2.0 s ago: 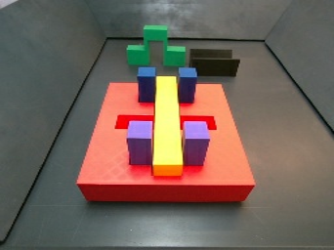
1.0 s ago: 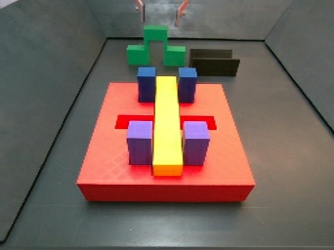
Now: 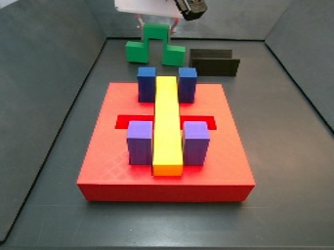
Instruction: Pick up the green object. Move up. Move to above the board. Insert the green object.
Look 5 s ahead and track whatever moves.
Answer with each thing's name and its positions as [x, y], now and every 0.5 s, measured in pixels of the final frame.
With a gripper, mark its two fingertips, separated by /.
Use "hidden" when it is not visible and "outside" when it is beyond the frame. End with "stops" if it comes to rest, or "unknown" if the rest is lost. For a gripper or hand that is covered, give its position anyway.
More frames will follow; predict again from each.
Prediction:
green arch-shaped block: [156, 44] [154, 45] [154, 44] [155, 40] hidden hidden hidden hidden [160, 0] [177, 22] [195, 51]
gripper: [165, 41]/[146, 39] [161, 41]/[148, 40] [161, 40]/[148, 39] [161, 36]/[147, 35] [161, 16]/[147, 15] outside outside outside outside outside [211, 42]/[182, 43]

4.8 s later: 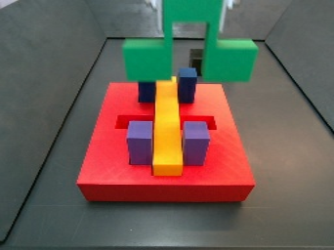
green arch-shaped block: [190, 41] [202, 66] [198, 72] [197, 74] [188, 73] [170, 68] [172, 71] [166, 79] [166, 87] [168, 89] [168, 95]
gripper: [204, 28]/[174, 28] [215, 57]/[187, 58] [211, 64]/[183, 64] [210, 74]/[183, 74] [203, 62]/[175, 62] [174, 61]/[146, 61] [184, 65]/[157, 66] [178, 72]/[152, 73] [177, 83]/[151, 84] [182, 81]/[156, 82] [177, 91]/[152, 90]

